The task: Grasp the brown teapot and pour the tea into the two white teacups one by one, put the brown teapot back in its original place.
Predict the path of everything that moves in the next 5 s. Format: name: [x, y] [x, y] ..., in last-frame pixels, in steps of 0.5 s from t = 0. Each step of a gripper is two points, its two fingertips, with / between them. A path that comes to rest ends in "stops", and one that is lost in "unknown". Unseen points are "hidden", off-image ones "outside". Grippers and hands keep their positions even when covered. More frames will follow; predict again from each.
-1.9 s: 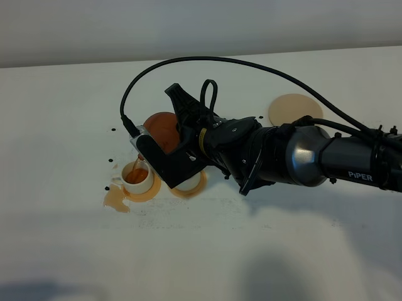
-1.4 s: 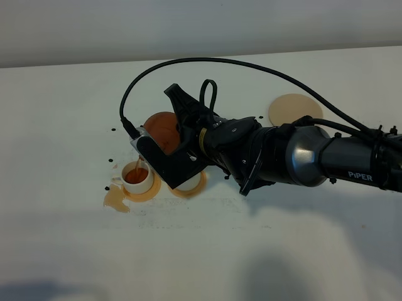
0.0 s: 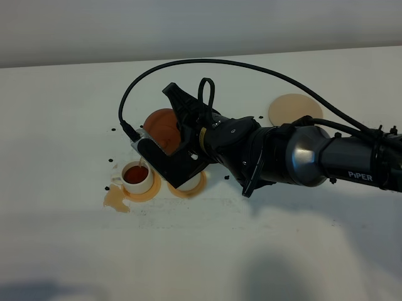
brown teapot: [163, 131] [162, 131] [162, 133] [151, 119] [140, 100] [149, 108] [152, 124] [154, 139] [154, 138] [159, 108] [174, 122]
black robot gripper: [186, 130]/[182, 122] [185, 130]/[182, 122] [185, 132]/[182, 124] [174, 120]/[172, 112] [164, 104]/[165, 95] [172, 113]/[173, 105] [174, 128]/[176, 120] [175, 144]/[177, 136] [175, 142]/[177, 134] [180, 112]/[182, 104] [195, 126]/[197, 118]

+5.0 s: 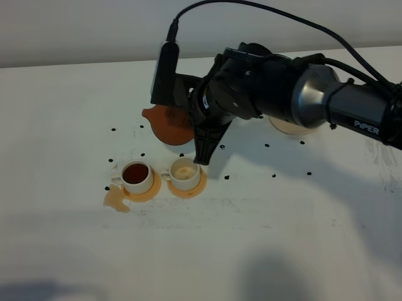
brown teapot: [174, 122] [196, 128] [209, 138] [217, 143] [217, 141] [217, 141] [218, 142] [218, 143] [219, 142] [218, 137] [216, 134]
black robot gripper: [195, 126]/[197, 118] [219, 132]/[221, 124] [234, 142]/[234, 133] [242, 146]/[242, 138] [242, 144]/[241, 136] [242, 144]/[241, 135] [242, 143]/[240, 135] [242, 143]/[239, 135] [243, 141]/[240, 133] [243, 136]/[239, 128] [241, 133]/[236, 125]

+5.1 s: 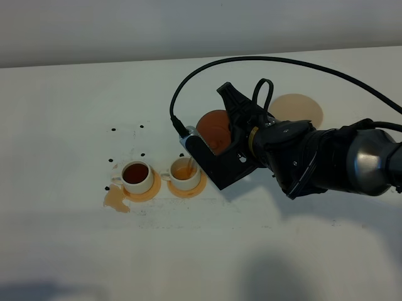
brown teapot: [215, 133] [213, 133] [212, 129] [210, 129] [210, 128] [210, 127] [210, 126] [210, 124] [209, 125] stops
black robot gripper: [240, 133]/[236, 125] [238, 133]/[234, 125] [237, 129]/[232, 122] [235, 129]/[230, 122] [234, 128]/[229, 120] [234, 127]/[229, 119] [234, 126]/[229, 118] [234, 124]/[229, 117] [233, 125]/[228, 117] stops

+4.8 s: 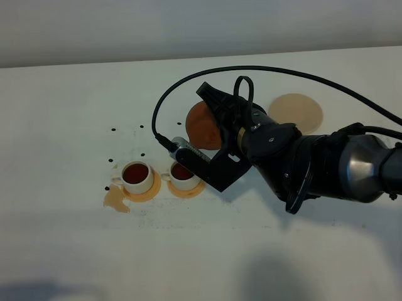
brown teapot: [207, 125] [205, 124] [203, 123] [214, 123] [224, 135] [223, 142] [231, 137] [279, 99] [291, 96] [295, 102] [298, 106]
black robot gripper: [231, 126]/[226, 119] [230, 126]/[227, 118] [229, 127]/[227, 118] [234, 132]/[237, 124] [240, 146]/[246, 140] [238, 154]/[244, 147] [246, 150]/[252, 144] [292, 115]/[299, 111] [303, 113]/[310, 109] [306, 118]/[313, 115] [307, 122]/[315, 119]

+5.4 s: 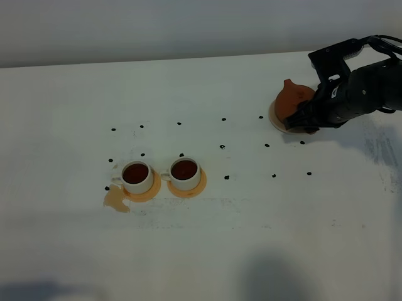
black robot gripper: [305, 123]/[317, 119] [306, 106]/[326, 101] [343, 127]/[363, 121] [374, 151]/[394, 145] outside outside outside outside outside outside outside

